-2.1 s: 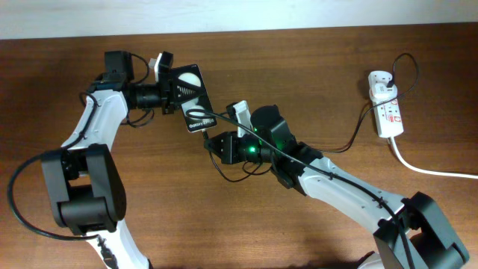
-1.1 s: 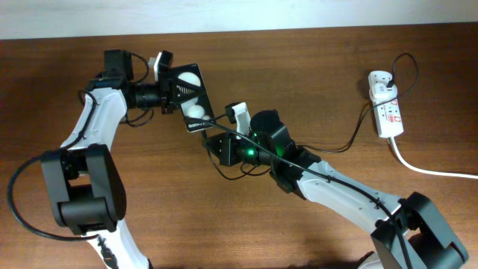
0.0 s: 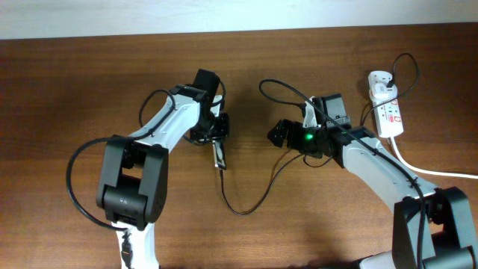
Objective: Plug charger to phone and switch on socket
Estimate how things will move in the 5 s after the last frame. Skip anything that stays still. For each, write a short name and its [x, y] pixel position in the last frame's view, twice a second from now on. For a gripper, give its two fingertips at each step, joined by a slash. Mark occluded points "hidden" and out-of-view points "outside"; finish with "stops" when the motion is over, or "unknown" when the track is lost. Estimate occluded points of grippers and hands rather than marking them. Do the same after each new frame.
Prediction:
robot's left gripper: [220, 140]/[224, 139] [209, 140]/[224, 139] [193, 138]/[225, 136] [161, 134]/[193, 126] stops
robot's right gripper: [269, 135]/[296, 144] [269, 135]/[296, 144] [269, 135]/[296, 144] [269, 135]/[296, 144] [269, 135]/[296, 144] [269, 135]/[296, 144] [269, 135]/[296, 144] [269, 135]/[296, 144] [269, 135]/[296, 144] [273, 139]/[291, 144] [381, 97]/[415, 118]

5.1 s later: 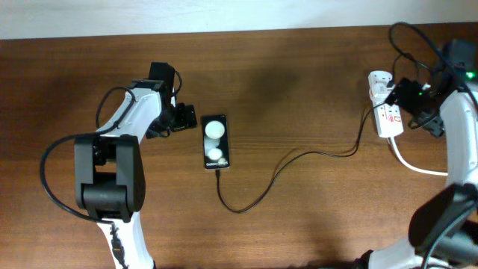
robot's left gripper: [161, 134]/[193, 126] [161, 134]/[193, 126] [161, 134]/[193, 126] [161, 134]/[193, 126] [161, 134]/[193, 126] [161, 134]/[193, 126] [161, 134]/[193, 126] [161, 134]/[192, 126] [134, 100]/[171, 90] [151, 152]/[183, 147] [133, 181]/[168, 173]
robot's right gripper: [391, 102]/[424, 124] [398, 103]/[423, 125] [395, 100]/[417, 124] [395, 101]/[416, 125] [392, 103]/[413, 127] [379, 127]/[408, 146] stops

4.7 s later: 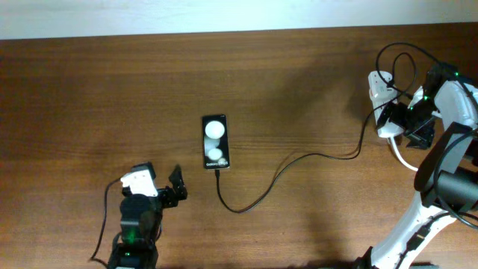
robot's left gripper: [146, 172]/[178, 166] [123, 171]/[163, 167] [128, 174]/[167, 171] stops
robot's right gripper: [377, 127]/[406, 144] [377, 127]/[407, 144] [377, 127]/[407, 144] [377, 127]/[407, 144] [377, 127]/[407, 144] [404, 84]/[442, 102] [346, 90]/[387, 90] [315, 171]/[348, 165] [323, 171]/[360, 162] [326, 168]/[365, 159] [326, 168]/[365, 159]

